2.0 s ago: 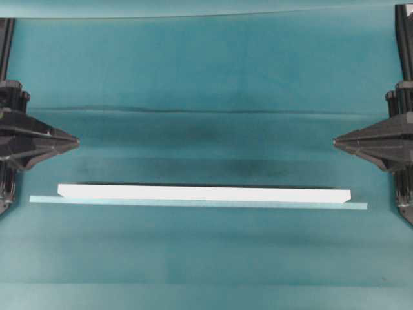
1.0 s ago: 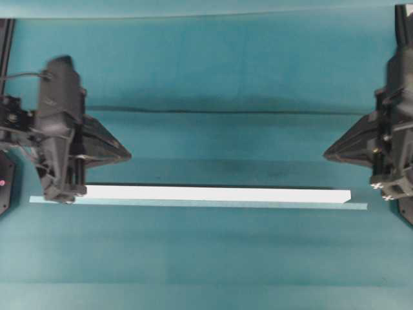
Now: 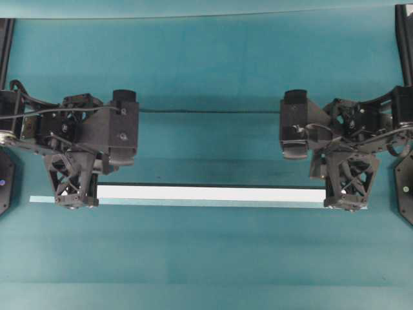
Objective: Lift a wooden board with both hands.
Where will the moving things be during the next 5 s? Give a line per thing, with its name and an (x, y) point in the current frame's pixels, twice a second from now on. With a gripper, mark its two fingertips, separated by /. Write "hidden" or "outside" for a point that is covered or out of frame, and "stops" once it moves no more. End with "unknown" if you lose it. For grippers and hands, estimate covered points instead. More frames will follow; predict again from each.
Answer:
long white board: (204, 193) (204, 193) (204, 193) (204, 193) (204, 193) (204, 193) (204, 193) (204, 192) (205, 193) (205, 190) (203, 179)
left gripper: (116, 167)/(116, 170) (114, 162)/(113, 187) (111, 158)/(110, 203) (113, 164)/(112, 207) (115, 168)/(113, 210) (115, 169)/(114, 210) (115, 172)/(114, 207) (114, 181)/(114, 200) (114, 185)/(114, 197) (111, 182)/(111, 195) (99, 171)/(99, 186)
right gripper: (310, 171)/(310, 177) (302, 164)/(303, 189) (295, 156)/(296, 200) (292, 161)/(293, 204) (289, 166)/(290, 207) (288, 168)/(289, 208) (288, 172)/(288, 206) (290, 182)/(290, 201) (291, 187)/(291, 199) (295, 184)/(295, 197) (301, 172)/(301, 187)

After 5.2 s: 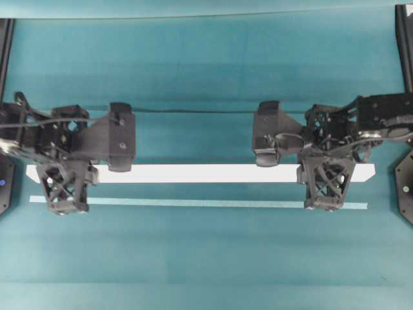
long white board: (201, 173) (199, 164) (198, 145) (200, 137) (201, 130) (203, 125) (205, 132) (207, 138) (210, 155) (211, 170) (207, 180)
left gripper: (92, 165)/(92, 181) (83, 155)/(83, 172) (70, 139)/(70, 158) (68, 131)/(68, 151) (66, 123)/(66, 144) (66, 118)/(66, 140) (74, 124)/(74, 144) (82, 129)/(82, 148) (99, 147)/(99, 164) (111, 162)/(111, 176) (116, 171)/(116, 184)
right gripper: (305, 165)/(305, 180) (309, 155)/(309, 172) (321, 132)/(321, 152) (327, 124)/(327, 144) (333, 116)/(333, 137) (337, 111)/(337, 133) (331, 119)/(331, 140) (325, 127)/(325, 147) (314, 147)/(314, 164) (304, 164)/(304, 178) (293, 176)/(293, 189)

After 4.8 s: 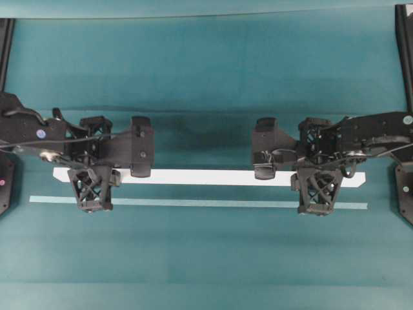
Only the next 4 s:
long white board: (209, 177) (205, 185) (204, 189) stops
left gripper: (115, 169)/(115, 182) (117, 174)/(117, 187) (120, 181)/(120, 193) (119, 184)/(119, 196) (118, 185)/(118, 197) (117, 184)/(117, 199) (118, 173)/(117, 210) (127, 168)/(123, 206) (117, 154)/(111, 194)
right gripper: (297, 172)/(297, 185) (288, 182)/(288, 194) (287, 185)/(287, 198) (286, 187)/(286, 199) (286, 187)/(286, 199) (284, 179)/(284, 205) (281, 172)/(281, 209) (274, 157)/(274, 196) (291, 145)/(288, 180)

